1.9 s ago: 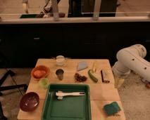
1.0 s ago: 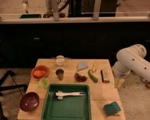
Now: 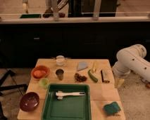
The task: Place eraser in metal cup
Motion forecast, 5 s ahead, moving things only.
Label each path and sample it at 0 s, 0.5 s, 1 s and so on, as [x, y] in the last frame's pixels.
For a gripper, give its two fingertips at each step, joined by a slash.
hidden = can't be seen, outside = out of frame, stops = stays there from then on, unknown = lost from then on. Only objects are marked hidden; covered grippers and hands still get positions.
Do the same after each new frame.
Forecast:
robot's right gripper: [116, 87]/[112, 71] [116, 87]/[112, 70] [105, 78]/[109, 66] [102, 76]/[108, 67] [100, 77]/[108, 69] [100, 78]/[111, 72] [100, 82]/[112, 77] [100, 83]/[112, 78] [101, 83]/[113, 79] [101, 83]/[112, 78] [104, 82]/[108, 80]

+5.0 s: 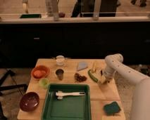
whiteboard eraser: [105, 76] [105, 76] [104, 74] [97, 73] [90, 71] [83, 70] [82, 70] [78, 70] [69, 70] [61, 70] [58, 71]
robot's right gripper: [104, 82]/[108, 80] [106, 81]/[106, 81] [105, 79]/[106, 79] [103, 76]/[103, 76] [97, 72]/[98, 72] [88, 73]/[88, 72] [87, 73]/[87, 72] [85, 73]/[85, 72] [74, 72]/[74, 71] [68, 70]/[68, 69] [64, 71]/[64, 70]

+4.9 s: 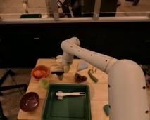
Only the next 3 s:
robot's right gripper: [64, 70]/[64, 70] [63, 71]/[63, 70] [64, 71]/[63, 70] [64, 72]/[63, 71] [64, 72]/[63, 71] [64, 72]/[63, 71] [65, 76]/[62, 67]

